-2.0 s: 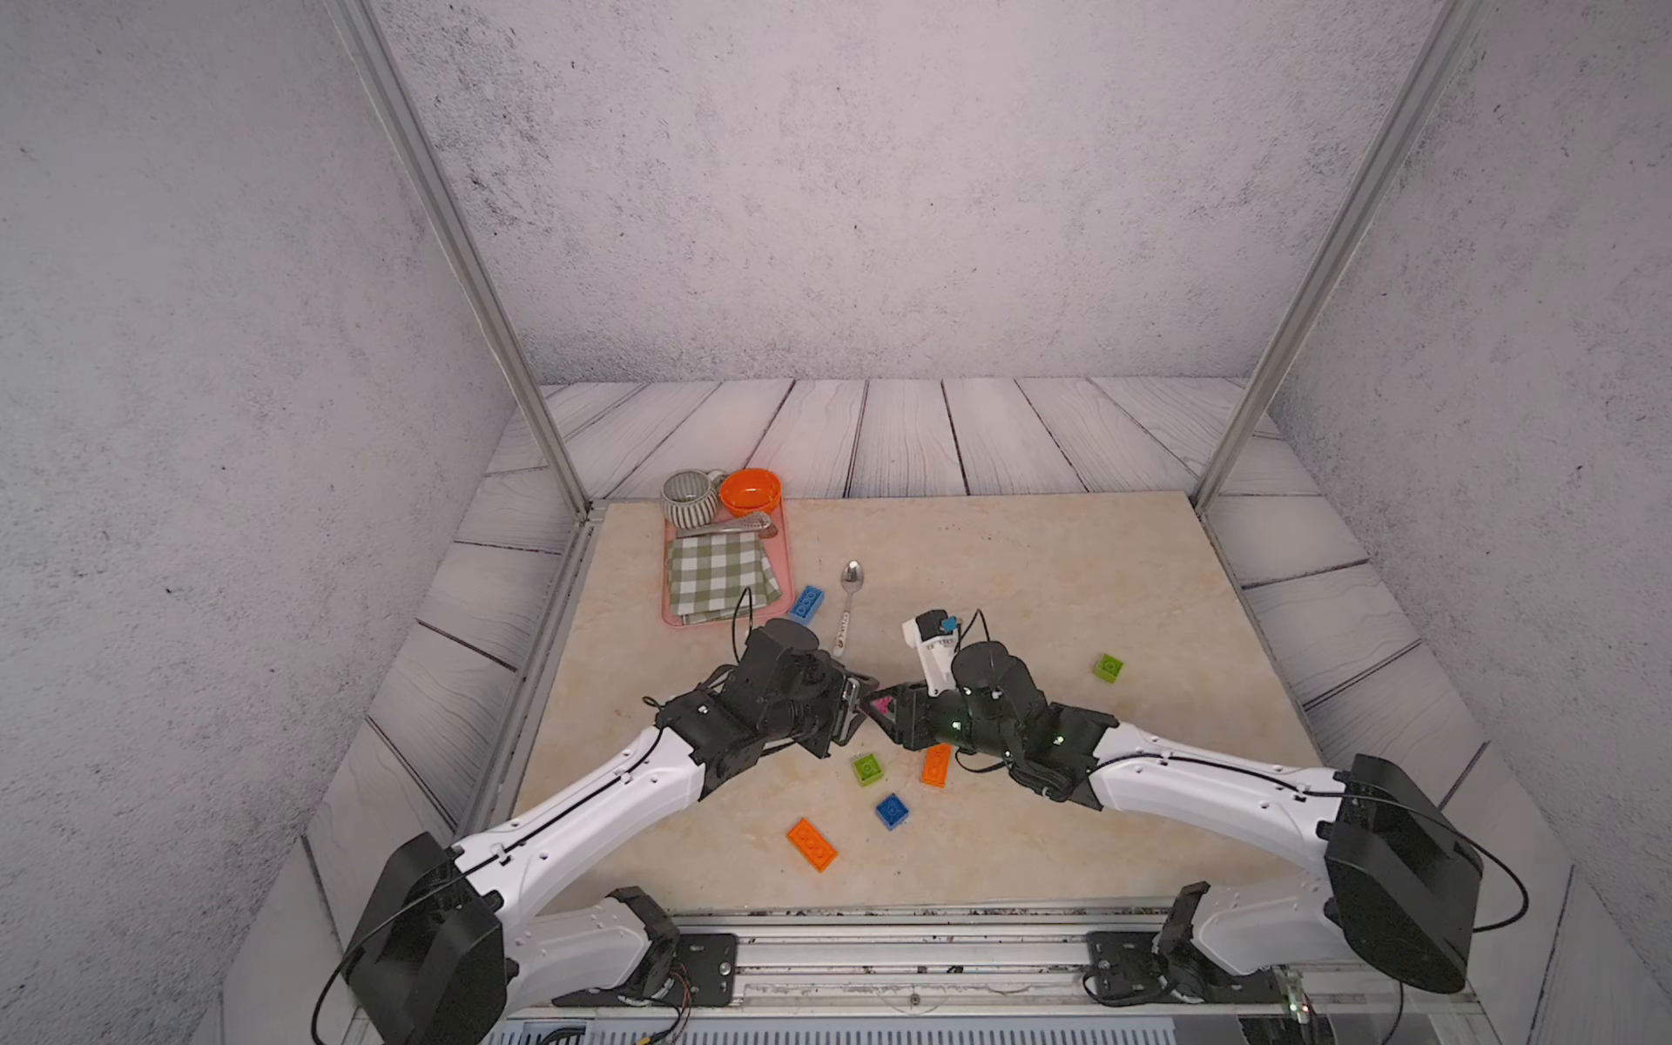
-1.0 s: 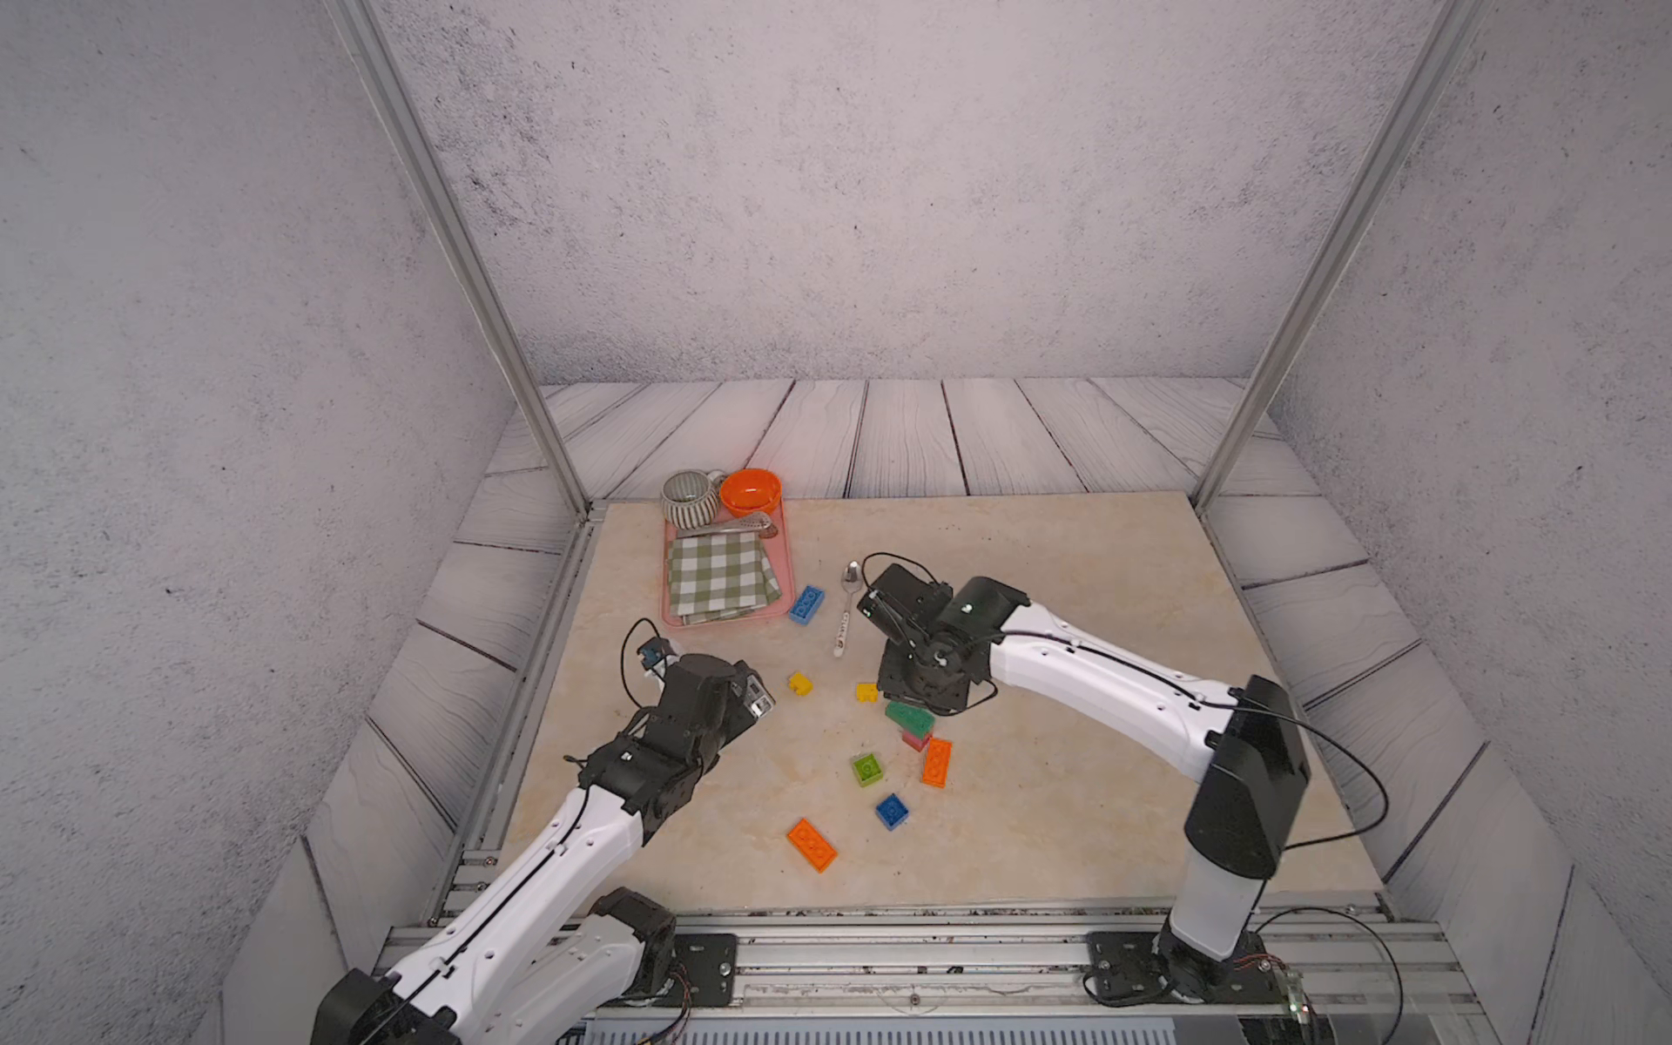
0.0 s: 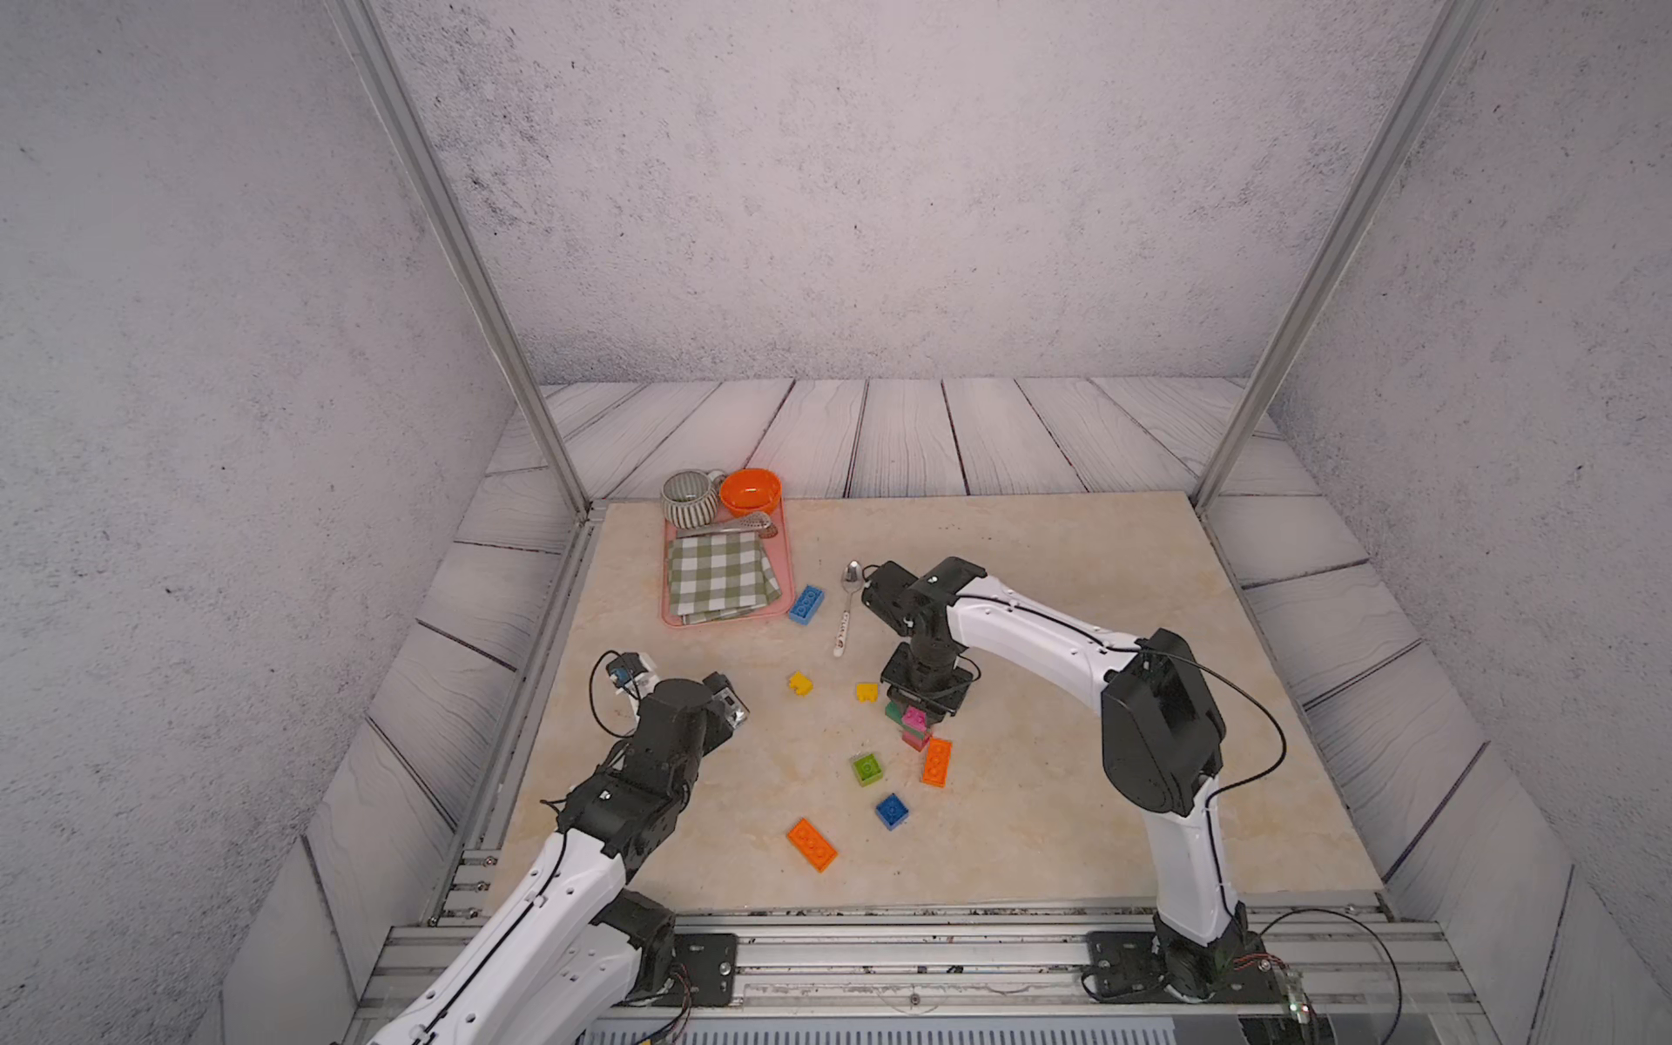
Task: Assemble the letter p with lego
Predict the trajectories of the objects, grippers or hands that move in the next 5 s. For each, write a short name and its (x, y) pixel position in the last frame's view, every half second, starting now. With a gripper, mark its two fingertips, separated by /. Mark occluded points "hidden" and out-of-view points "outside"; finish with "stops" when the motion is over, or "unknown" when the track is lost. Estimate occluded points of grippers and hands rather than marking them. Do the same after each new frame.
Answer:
pink square brick: (914, 718) (921, 722) (928, 713) (933, 712) (933, 718) (940, 713) (943, 713) (969, 699) stops
dark green long brick: (909, 716) (911, 715) (920, 713) (922, 714) (922, 716) (933, 713) (935, 713) (956, 711) stops
coral red brick: (917, 737) (919, 736) (928, 734) (930, 735) (930, 737) (940, 731) (943, 731) (966, 727) stops
robot's right gripper: (908, 711)/(929, 722) (915, 712)/(935, 724) (922, 708)/(942, 721) (923, 702)/(943, 717) (925, 711)/(943, 727) (937, 707)/(955, 723) stops

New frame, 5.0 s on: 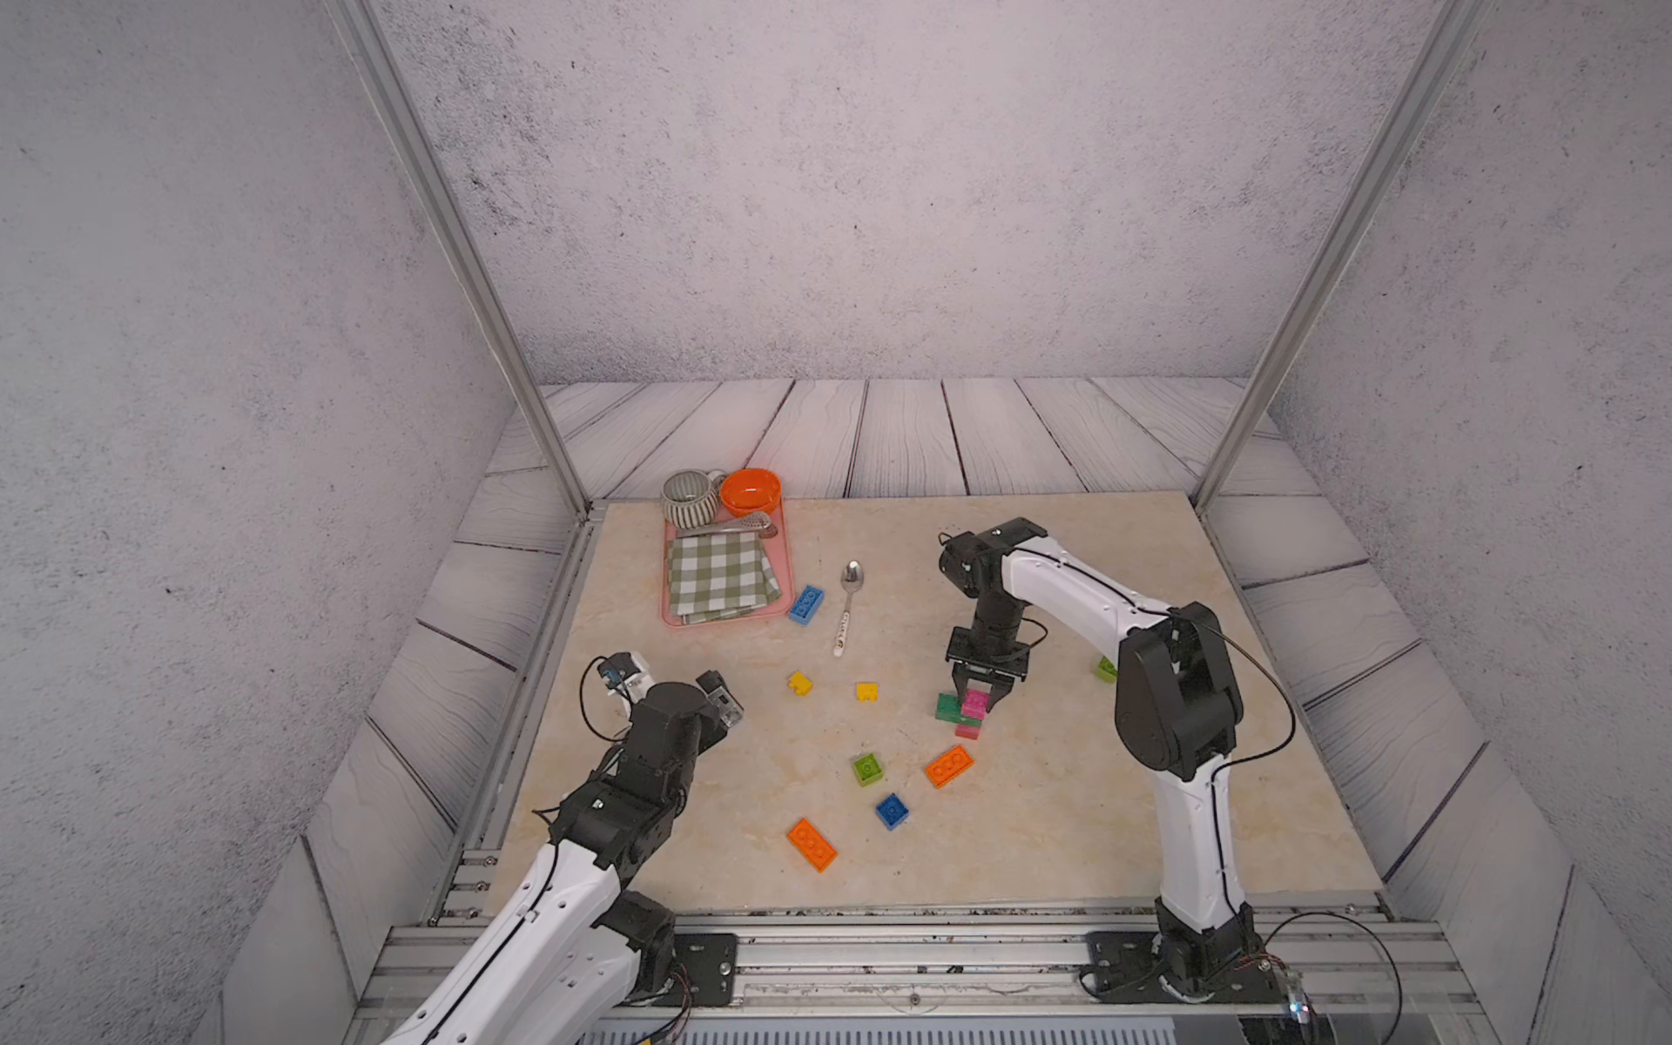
robot's right gripper: (948, 702)/(966, 717) (956, 701)/(976, 715) (958, 701)/(978, 713) (963, 700)/(984, 710) (966, 698)/(988, 707) (965, 702)/(989, 709) (962, 706)/(985, 712) (965, 709)/(988, 716) (965, 713)/(988, 719) (972, 706)/(998, 712) (979, 706)/(1016, 713)

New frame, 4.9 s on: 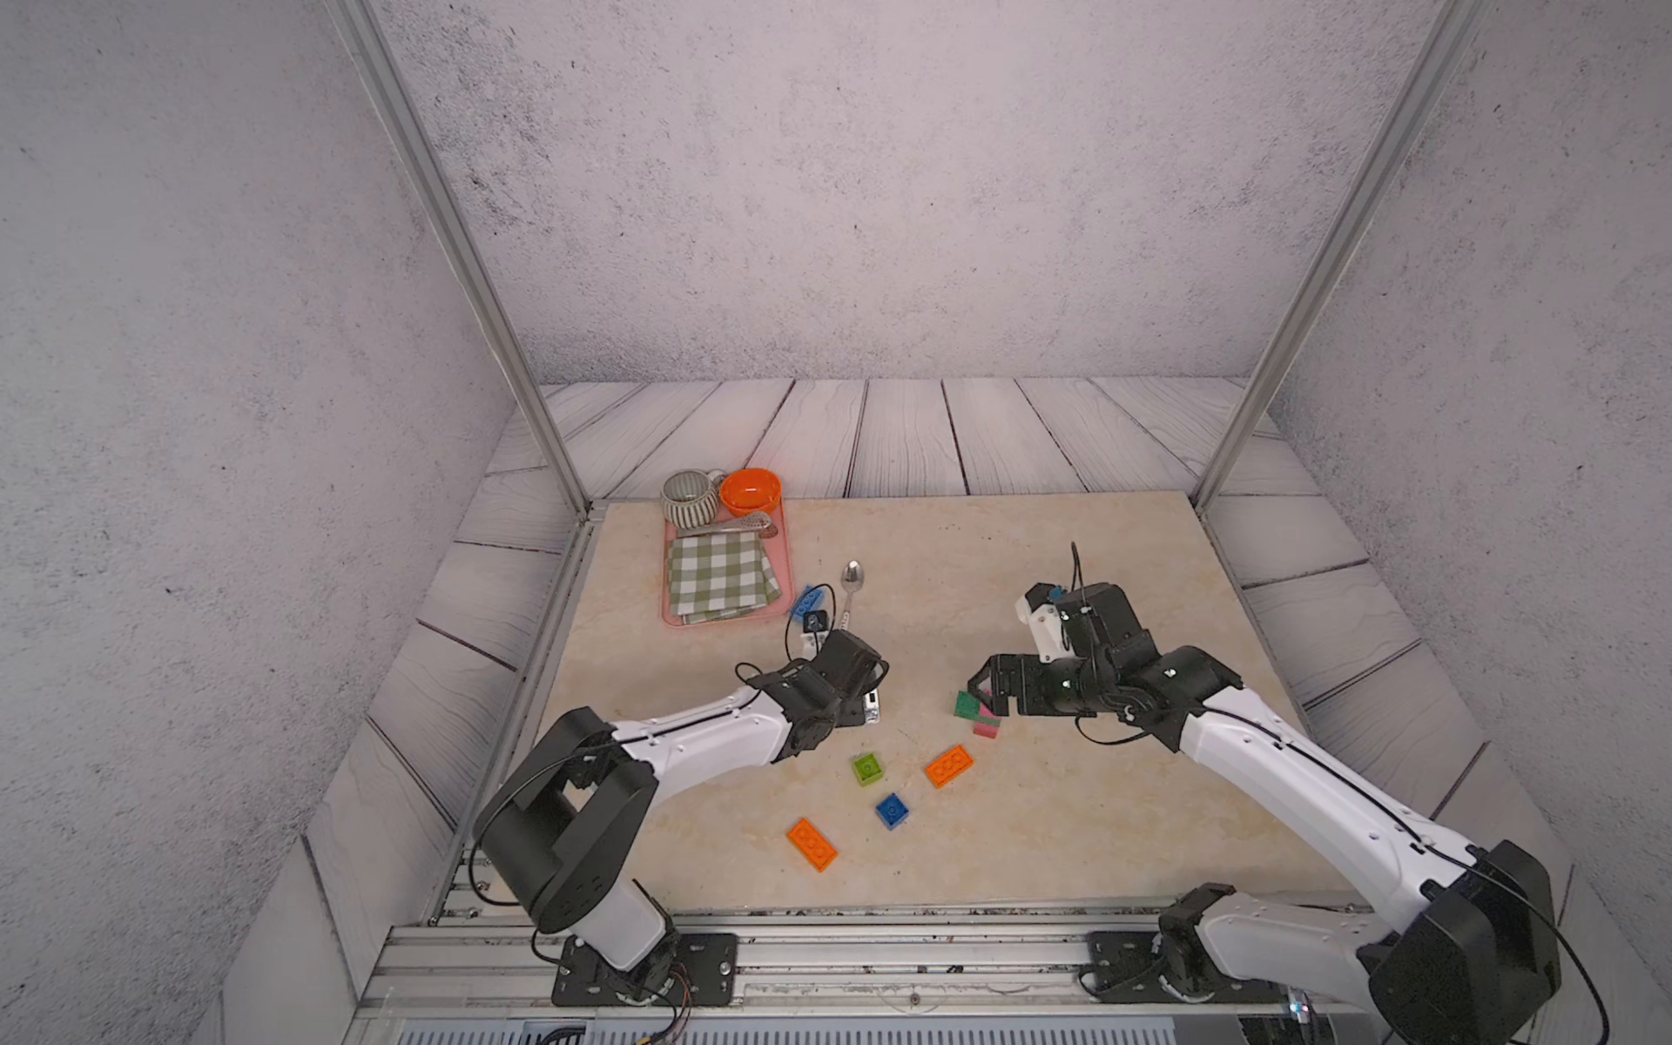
robot's left gripper: (668, 719)/(729, 683) (705, 696)/(769, 674) (792, 699)/(854, 693) (835, 691)/(881, 688) (859, 691)/(881, 690) (863, 664)/(885, 669) (899, 694)/(918, 710) (908, 712)/(925, 731) (907, 711)/(924, 730) (906, 710)/(927, 733) (871, 687)/(927, 733)
robot's right gripper: (978, 705)/(1015, 712) (968, 684)/(1028, 690) (972, 687)/(1030, 689) (972, 689)/(1020, 695) (976, 688)/(1018, 696) (967, 686)/(1004, 697) (952, 664)/(967, 678) (929, 694)/(940, 705) (917, 715)/(925, 721) stops

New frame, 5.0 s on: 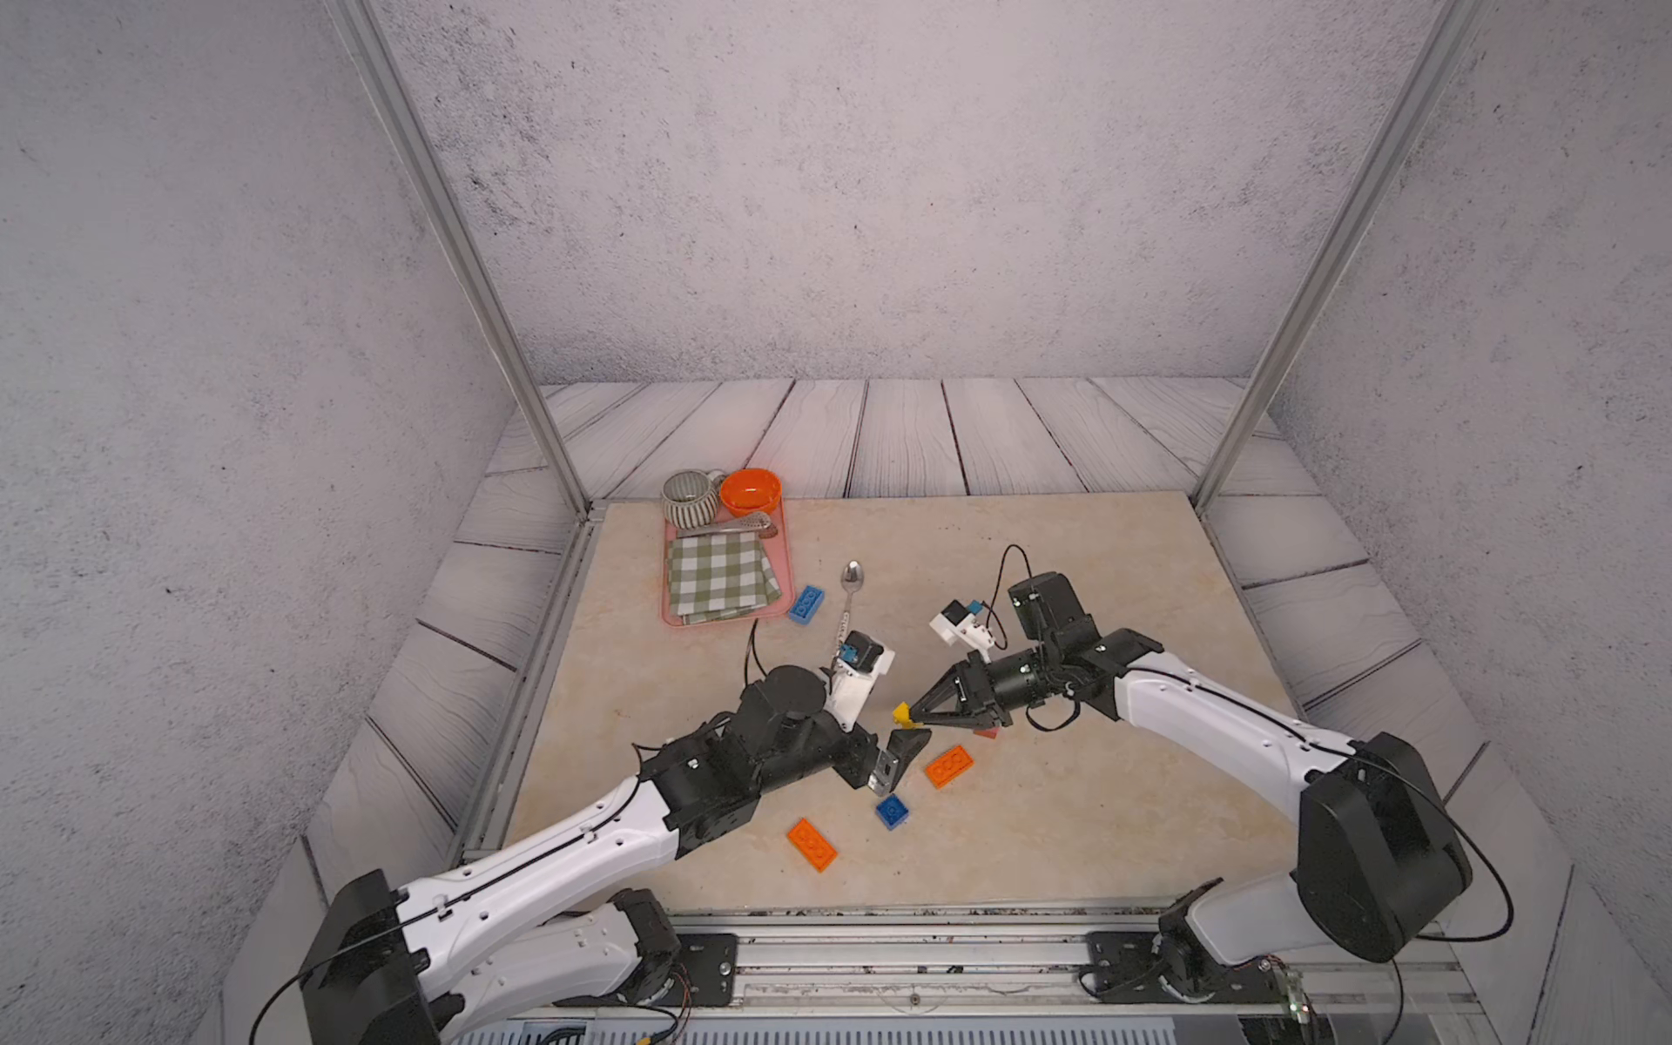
small yellow brick: (904, 713) (907, 687) (907, 667) (907, 661) (907, 661) (898, 664) (913, 681) (940, 695) (954, 698) stops
robot's left gripper: (871, 687)/(927, 733) (864, 688)/(890, 682) (895, 669)/(898, 660) (902, 663)/(902, 655) (902, 660)/(902, 657) (885, 648)/(892, 646) (915, 685)/(925, 686) (937, 688)/(947, 692) (955, 690)/(965, 694) stops
robot's right gripper: (913, 714)/(917, 717) (918, 685)/(921, 687) (915, 663)/(916, 667) (915, 660)/(916, 663) (914, 658)/(916, 663) (970, 686)/(986, 693) (1018, 709)/(1040, 713) (999, 692)/(1020, 696) (996, 694)/(1013, 699) stops

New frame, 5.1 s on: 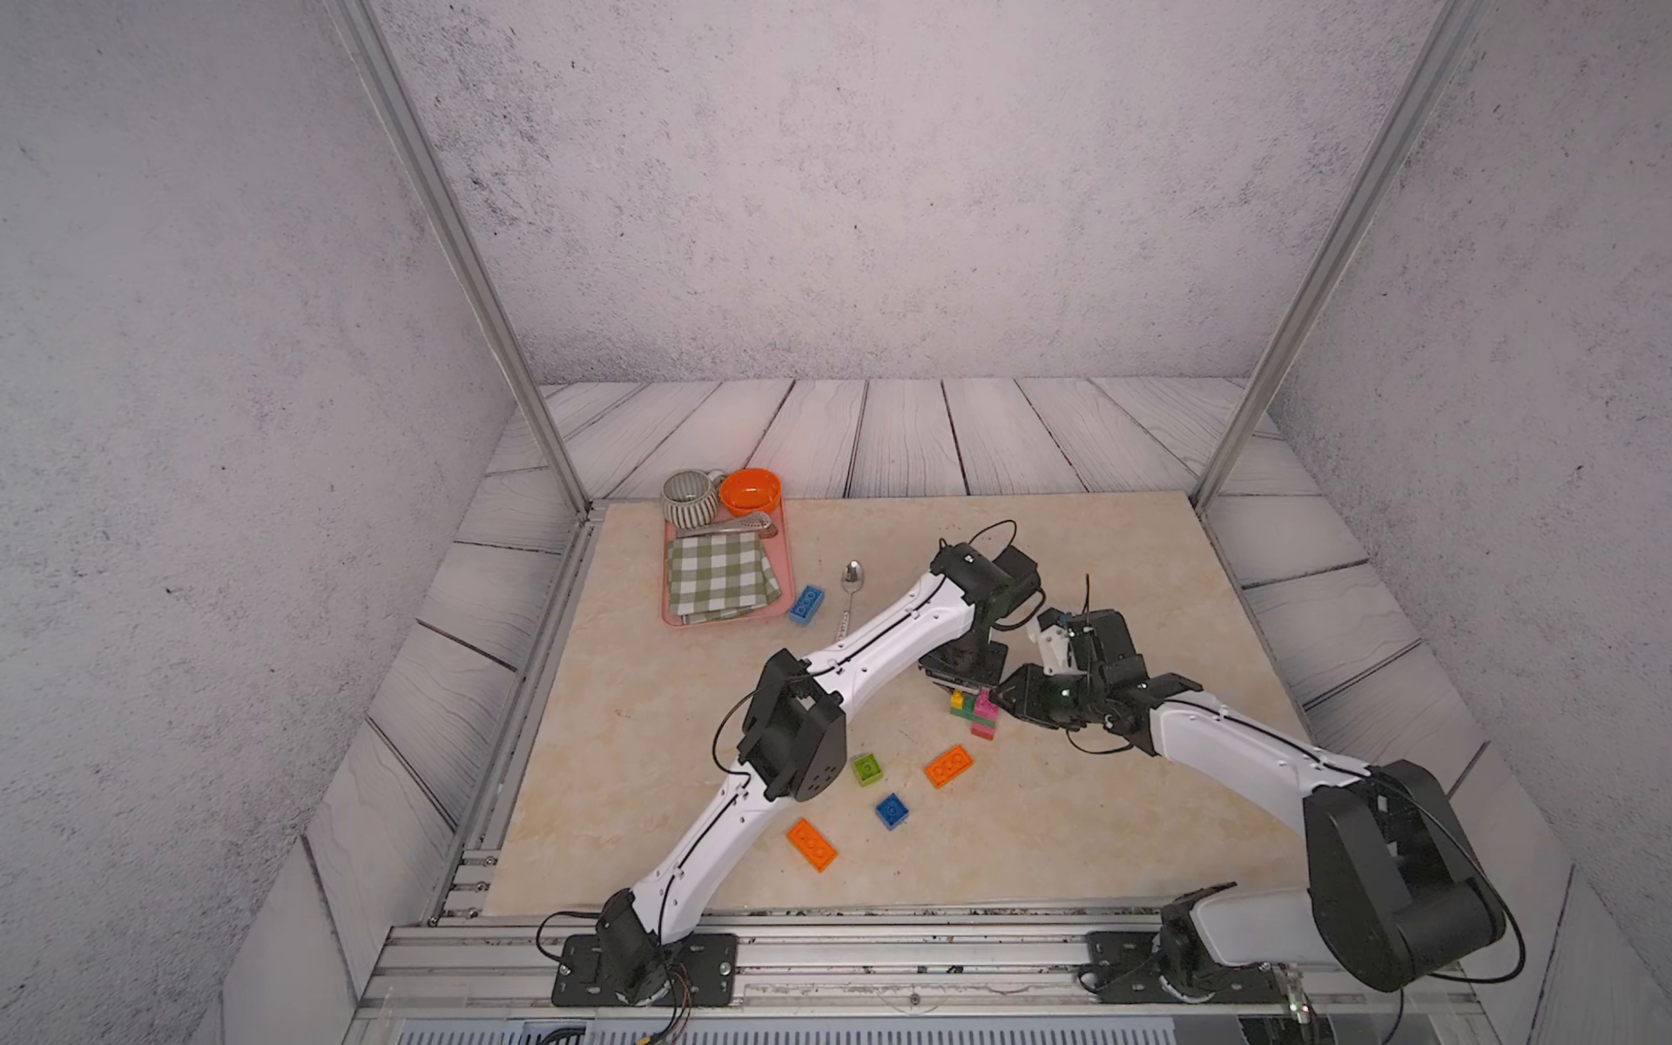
orange long brick: (812, 844) (812, 844) (812, 844) (812, 844) (812, 844) (812, 844) (812, 844) (812, 844) (823, 829) (841, 805) (860, 781)
robot's left gripper: (956, 692)/(967, 695) (960, 695)/(971, 699) (960, 695)/(970, 699) (956, 693)/(981, 701) (951, 668)/(992, 681) (880, 673)/(941, 691) (770, 774)/(835, 780) (791, 842)/(845, 810) (780, 850)/(818, 817) (794, 840)/(814, 822) (844, 767)/(864, 754)
robot's right gripper: (992, 697)/(1004, 701) (998, 703)/(1009, 706) (998, 701)/(1010, 705) (999, 702)/(1011, 706) (1001, 713)/(1021, 720) (1007, 706)/(1042, 715) (1021, 721)/(1057, 724) (1018, 734)/(1053, 738) (1017, 741)/(1049, 744) (1016, 740)/(1046, 743) (992, 735)/(1030, 743)

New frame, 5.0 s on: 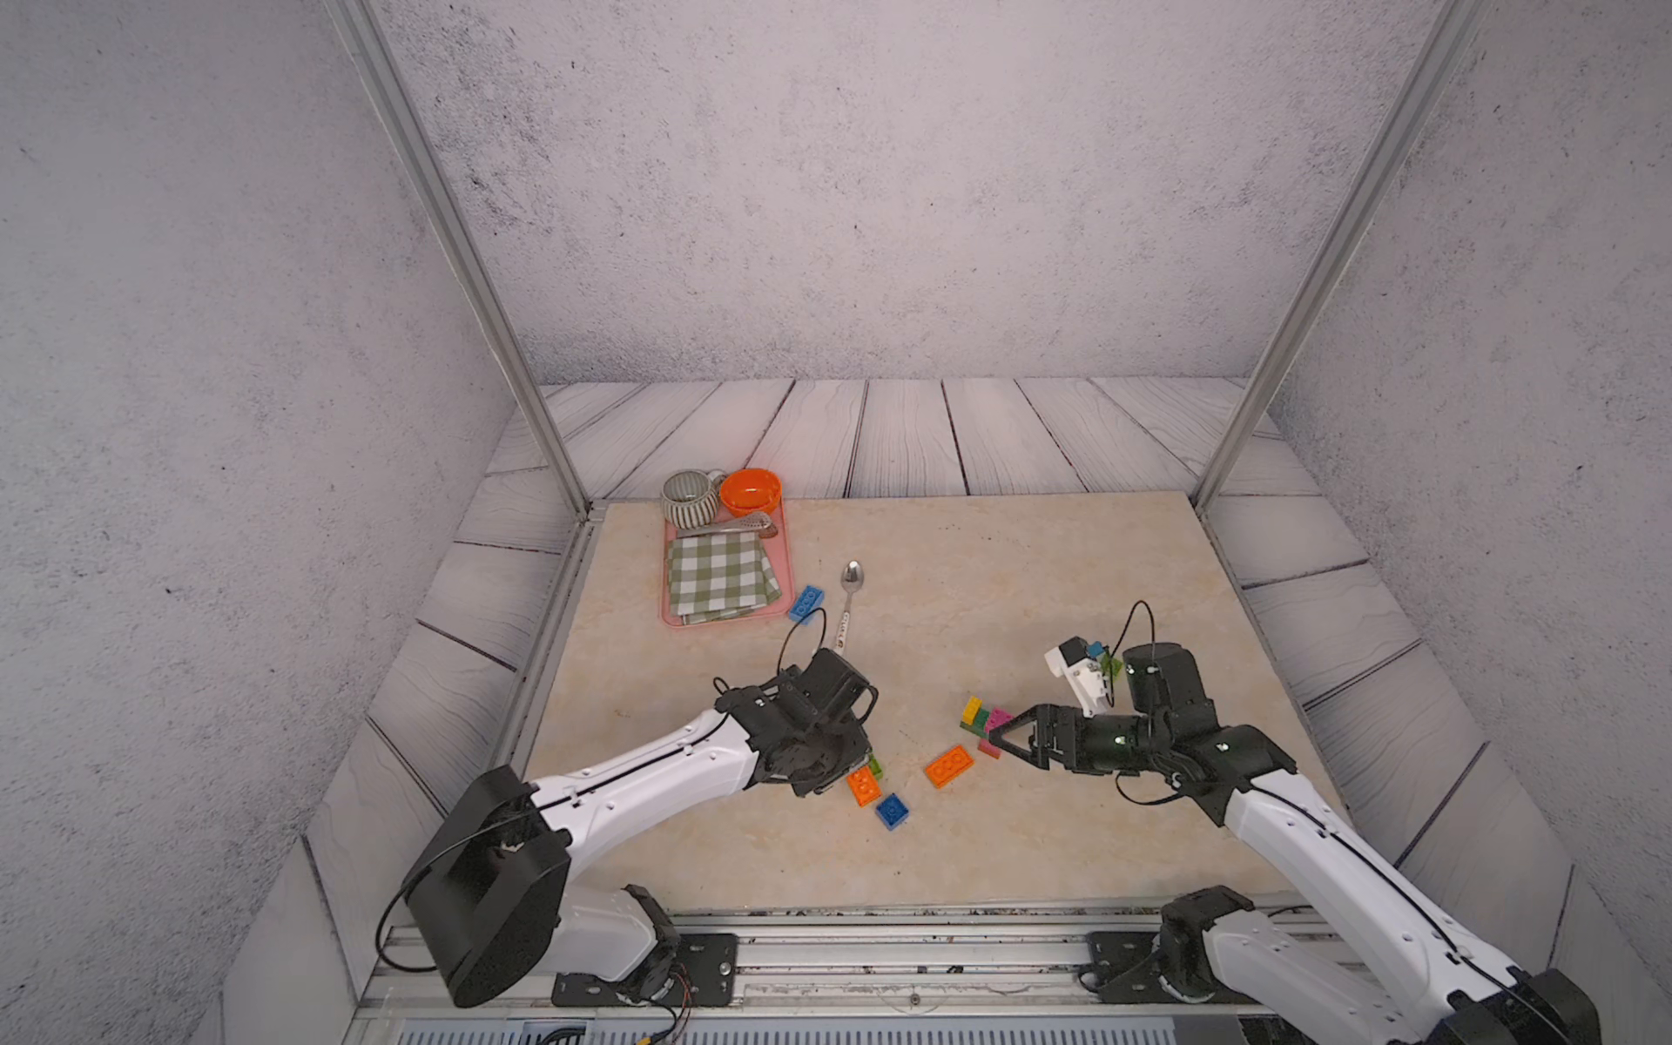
orange long brick: (860, 781) (907, 735) (946, 698) (946, 698) (946, 701) (955, 685) (992, 688) (990, 702) stops
robot's left gripper: (844, 767)/(864, 754) (918, 681)/(930, 676) (938, 662)/(940, 662) (938, 659)/(940, 660) (939, 661)/(940, 663) (873, 649)/(898, 644) (812, 665)/(852, 640) (794, 678)/(841, 660) stops
robot's right gripper: (992, 735)/(1030, 743) (977, 707)/(998, 717) (966, 691)/(964, 685) (946, 709)/(943, 705) (940, 698)/(938, 695) (944, 688)/(950, 682) (997, 703)/(1015, 689) (995, 720)/(1005, 700) stops

